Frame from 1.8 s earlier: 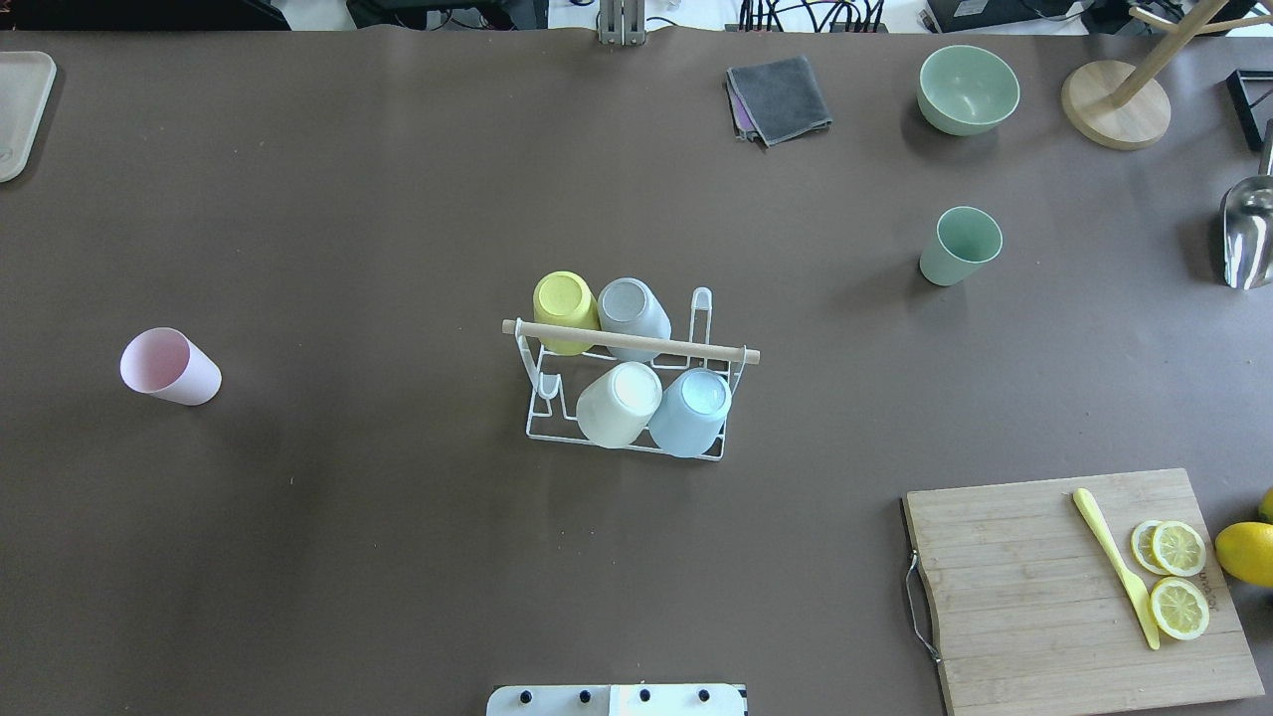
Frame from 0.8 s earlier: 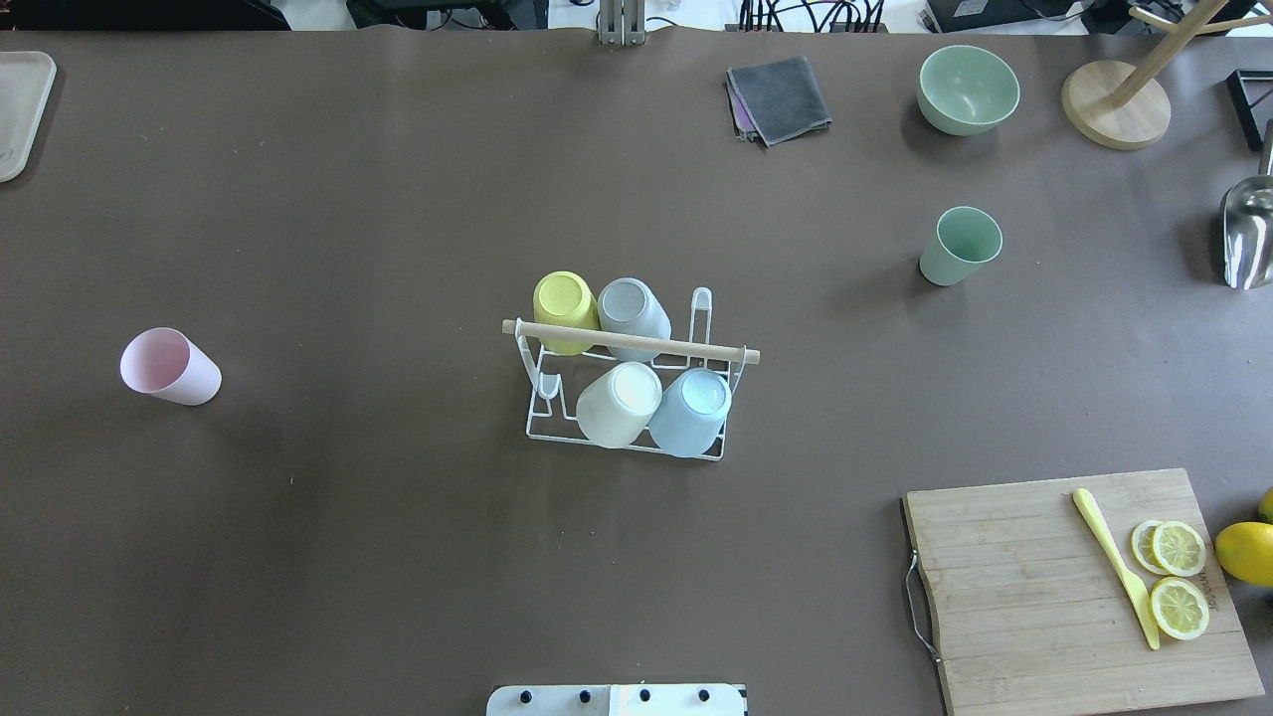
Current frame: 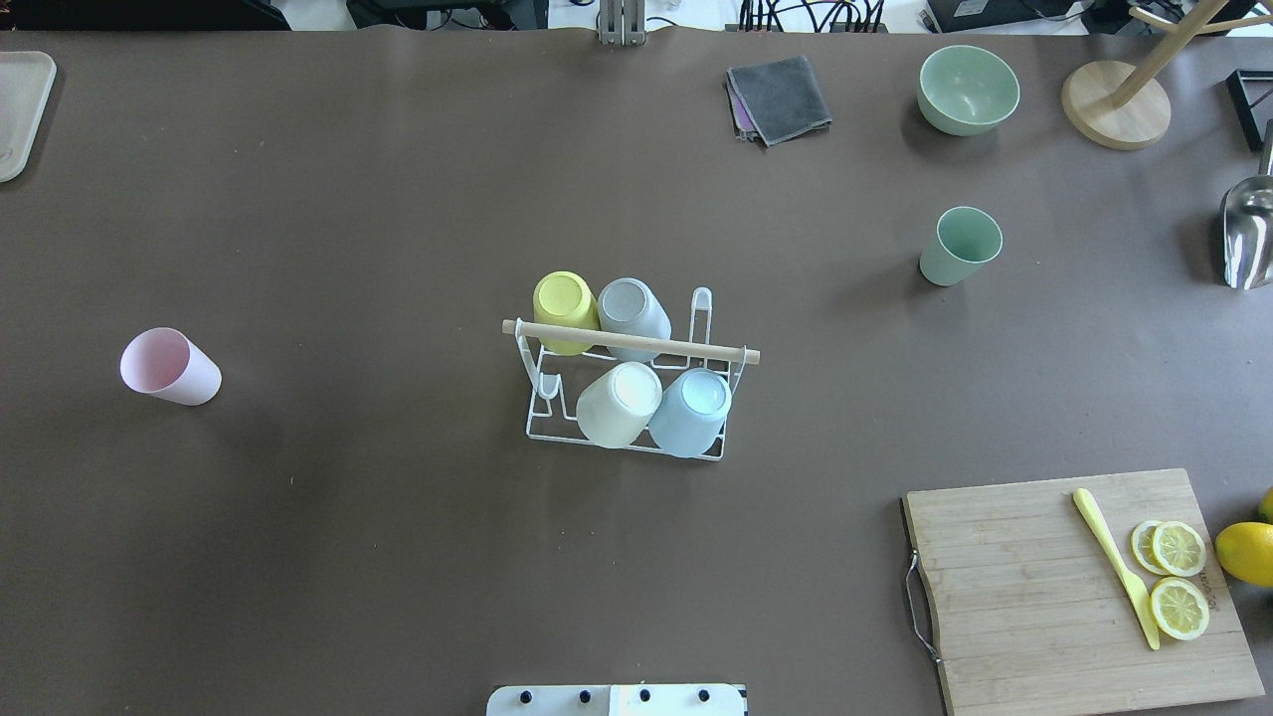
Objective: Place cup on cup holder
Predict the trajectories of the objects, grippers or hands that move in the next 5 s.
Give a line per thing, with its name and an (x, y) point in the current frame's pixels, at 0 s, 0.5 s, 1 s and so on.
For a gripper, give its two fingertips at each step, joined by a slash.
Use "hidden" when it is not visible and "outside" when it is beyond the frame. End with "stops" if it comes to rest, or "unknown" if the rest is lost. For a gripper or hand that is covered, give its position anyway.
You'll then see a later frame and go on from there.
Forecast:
robot's left gripper: outside outside outside outside outside outside outside outside outside/(11, 310) (53, 302)/(122, 338) (85, 284)/(153, 319)
robot's right gripper: outside outside outside outside outside (1167, 262)/(1253, 262) (1044, 237)/(1122, 226) (979, 172)/(1050, 152) (927, 188)/(989, 161) (901, 204)/(955, 171) (904, 243)/(951, 205)

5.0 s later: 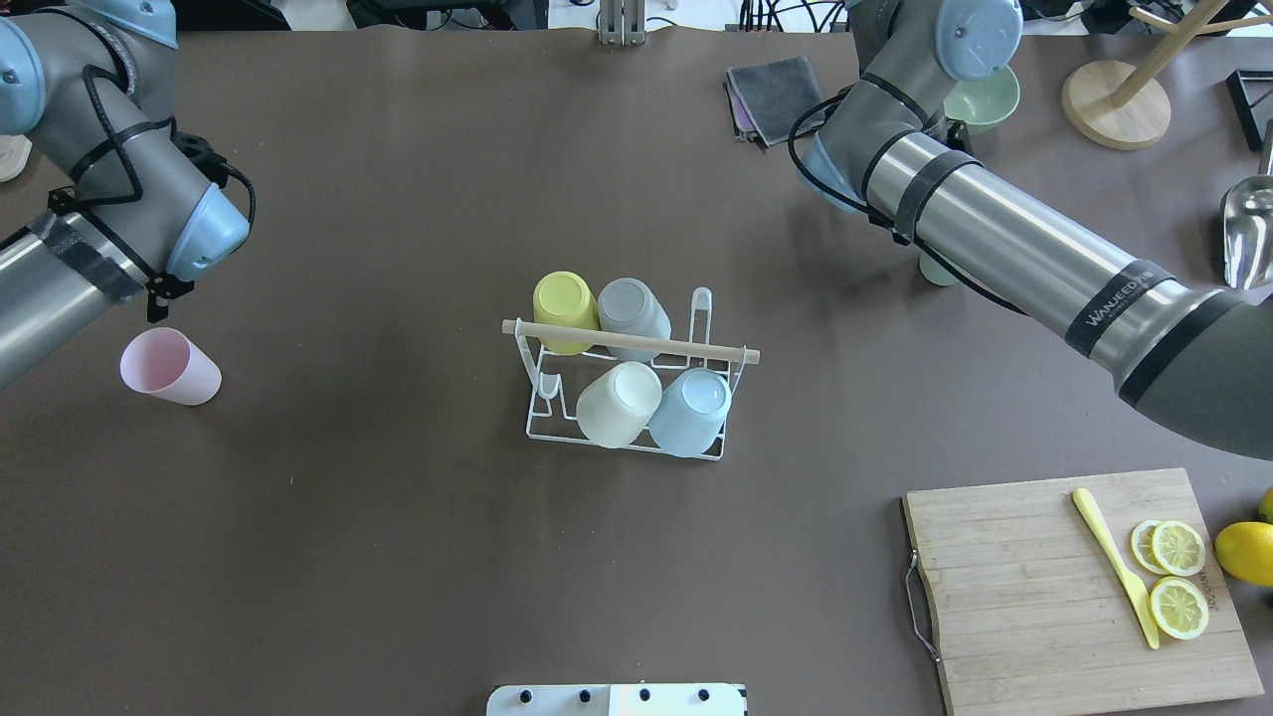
pink cup: (171, 368) (171, 368) (171, 368) (171, 368) (171, 368) (171, 368) (171, 368) (193, 333) (218, 293) (244, 253) (289, 291)
mint green cup: (961, 245) hidden (961, 245) (961, 247) (962, 235) hidden hidden hidden hidden (827, 95) (787, 111)
robot's left gripper: (85, 283)/(154, 319) (100, 273)/(169, 309) (154, 304)/(218, 341) (170, 315)/(229, 355) (163, 320)/(216, 363) (160, 338)/(211, 384) (147, 338)/(194, 387) (146, 345)/(187, 389) (148, 312)/(187, 348) (216, 241)/(252, 266) (280, 244)/(310, 271)
robot's right gripper: (904, 244)/(951, 206) (908, 265)/(953, 226) (917, 277)/(960, 237) (927, 291)/(969, 250) (940, 282)/(969, 252) (922, 210)/(953, 180) (884, 162)/(916, 132) (868, 157)/(901, 126) (823, 130)/(857, 101) (782, 99)/(817, 74) (757, 106)/(790, 81)

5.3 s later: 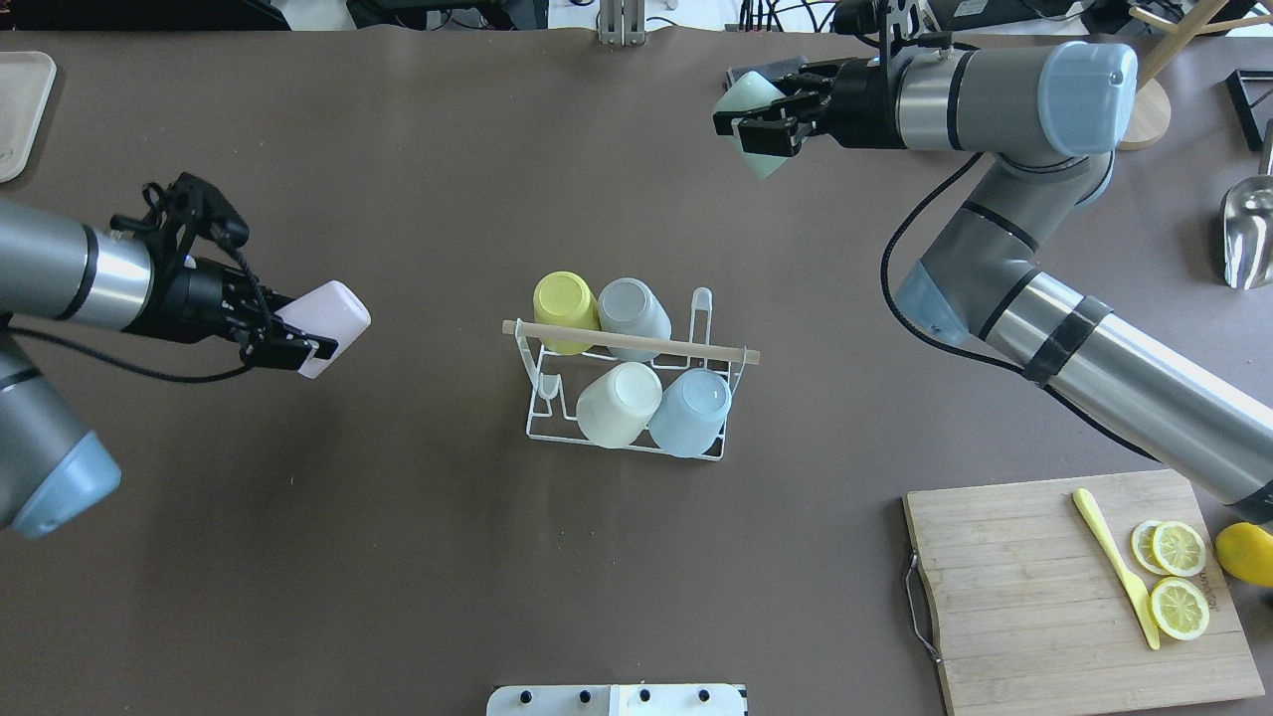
pink cup: (318, 326) (354, 390) (412, 413) (463, 364) (509, 324) (535, 331) (546, 343) (541, 350) (541, 361) (548, 377) (553, 390)
mint green cup: (758, 123) (703, 180) (678, 236) (678, 257) (688, 269) (699, 286) (707, 316) stops
robot's left gripper: (305, 312)/(333, 348) (348, 368)/(376, 420) (401, 385)/(441, 441) (442, 337)/(492, 385) (491, 303)/(542, 346) (520, 305)/(570, 347) (528, 322)/(577, 365) (522, 330)/(571, 373) (521, 339)/(570, 381) (504, 336)/(567, 390) (449, 344)/(517, 394)
robot's right gripper: (716, 122)/(747, 93) (664, 172)/(690, 138) (640, 238)/(660, 198) (639, 261)/(658, 222) (652, 271)/(670, 231) (659, 270)/(677, 230) (666, 260)/(694, 206) (699, 191)/(732, 139) (758, 94)/(801, 51) (781, 84)/(832, 48) (866, 94)/(932, 65)

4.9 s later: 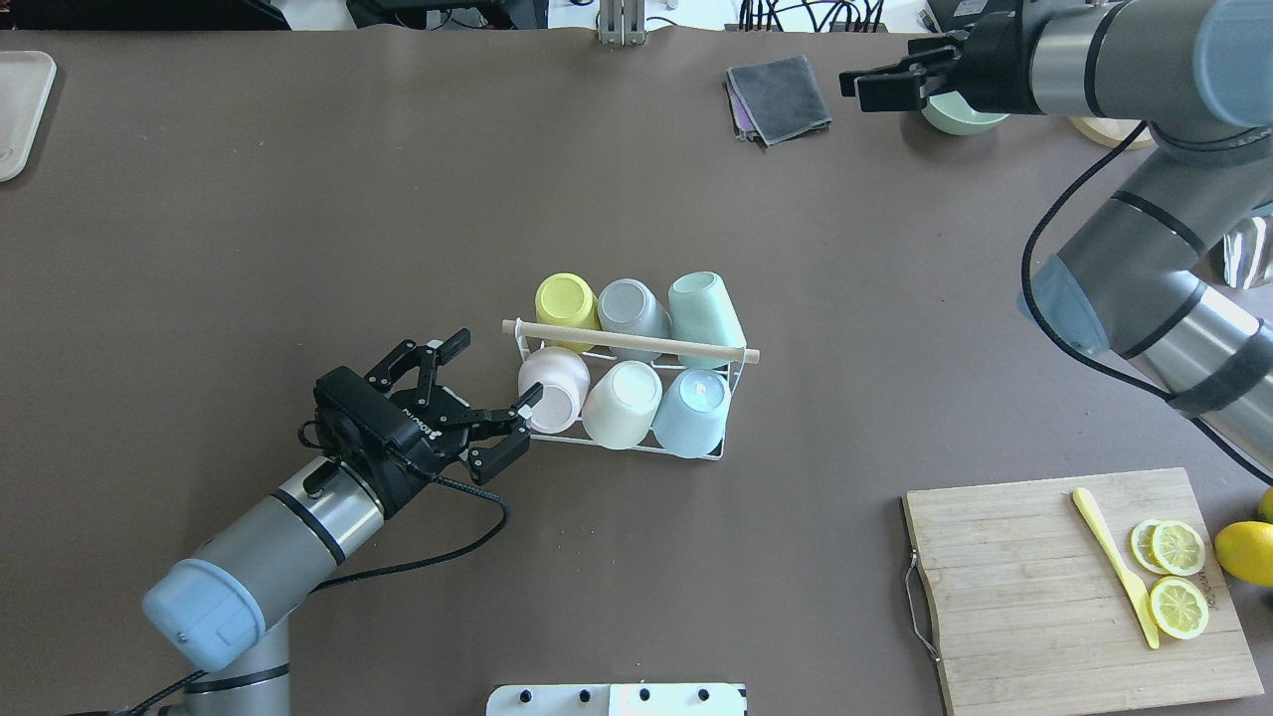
robot's left gripper: (472, 337)/(539, 387) (372, 372)/(438, 419) (207, 342)/(278, 372) outside/(88, 295) outside/(38, 306) outside outside outside outside stops
robot's right gripper: (843, 83)/(905, 52) (950, 128)/(1028, 107) (1089, 186)/(1182, 176) (1163, 275)/(1252, 276) outside outside outside outside stops

